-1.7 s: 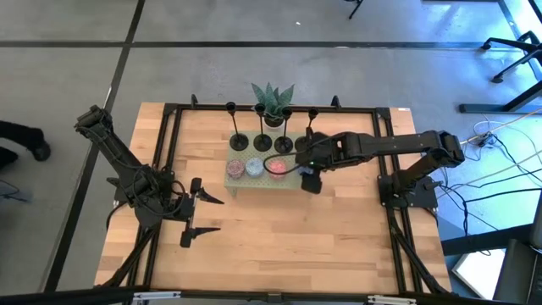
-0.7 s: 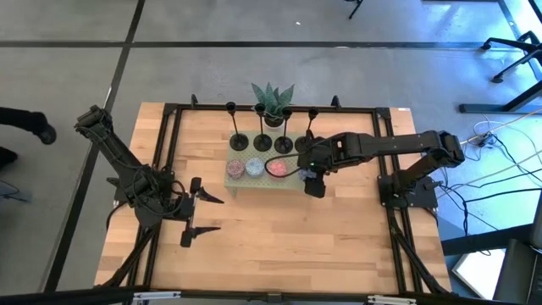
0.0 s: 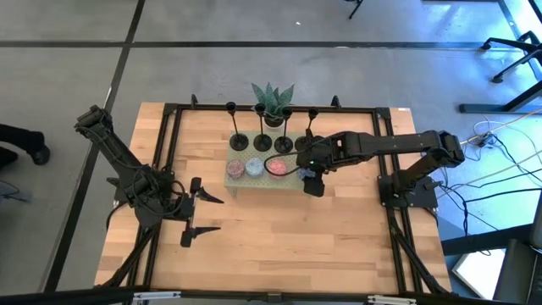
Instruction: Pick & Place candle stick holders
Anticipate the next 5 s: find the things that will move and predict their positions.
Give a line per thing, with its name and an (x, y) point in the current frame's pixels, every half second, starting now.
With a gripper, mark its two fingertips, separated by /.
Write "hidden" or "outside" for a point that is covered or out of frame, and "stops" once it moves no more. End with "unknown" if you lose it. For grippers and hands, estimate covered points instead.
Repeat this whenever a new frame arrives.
robot's left gripper: (224, 204)/(221, 228) (224, 204)/(221, 229) (224, 204)/(220, 229) (224, 204)/(220, 229) (224, 204)/(220, 229) (224, 204)/(220, 229) (224, 204)/(220, 229) (224, 212)/(217, 236) (223, 215)/(216, 239) (222, 186)/(225, 210) (223, 163)/(232, 184)
robot's right gripper: (303, 180)/(307, 163) (303, 179)/(306, 163) (302, 179)/(305, 163) (302, 179)/(305, 162) (301, 178)/(306, 159) (304, 178)/(309, 158) (307, 178)/(312, 158) (317, 200)/(316, 190) (315, 190)/(316, 187) (320, 182)/(320, 180) (338, 176)/(339, 174)

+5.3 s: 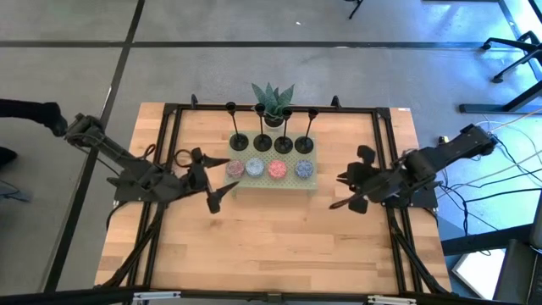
robot's left gripper: (230, 161)/(238, 182) (249, 170)/(251, 181) (273, 183)/(273, 183) (283, 176)/(283, 176) (278, 171)/(278, 171) (275, 173)/(275, 173) (276, 170)/(276, 170) (280, 173)/(280, 173) (278, 177)/(278, 177) (255, 171)/(255, 171) (255, 168)/(255, 168)

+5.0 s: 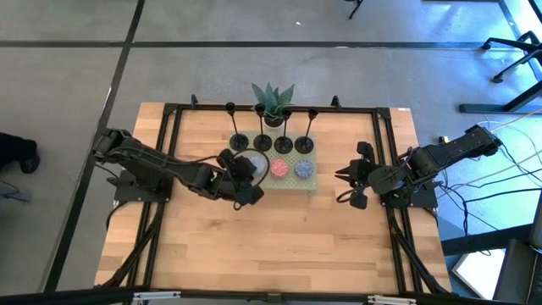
robot's left gripper: (255, 168)/(255, 168) (258, 167)/(258, 167) (260, 166)/(260, 166) (248, 172)/(248, 172) (238, 169)/(238, 169) (237, 167)/(237, 167) (238, 167)/(238, 167) (241, 163)/(241, 163) (242, 162)/(242, 162) (233, 153)/(233, 153) (195, 127)/(195, 127)
robot's right gripper: (336, 175)/(336, 173) (336, 175)/(336, 173) (336, 175)/(336, 173) (336, 175)/(336, 173) (336, 176)/(336, 173) (336, 176)/(336, 173) (336, 176)/(336, 173) (336, 175)/(336, 173) (336, 175)/(336, 173) (331, 175)/(331, 173) (343, 159)/(344, 157)

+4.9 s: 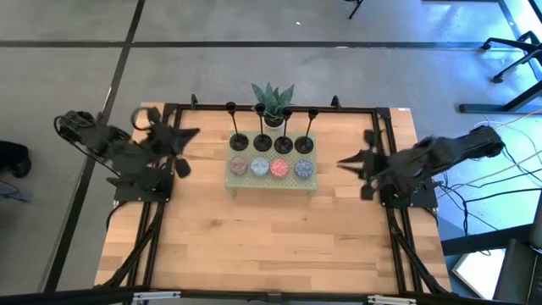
robot's left gripper: (201, 131)/(202, 131) (196, 138)/(196, 138) (194, 158)/(194, 159) (197, 187)/(197, 187) (209, 178)/(209, 178) (212, 173)/(212, 173) (215, 170)/(215, 170) (218, 176)/(218, 176) stops
robot's right gripper: (336, 167)/(336, 165) (347, 170)/(346, 167) (350, 171)/(349, 169) (350, 173)/(350, 171) (347, 171)/(347, 169) (342, 173)/(342, 171) stops

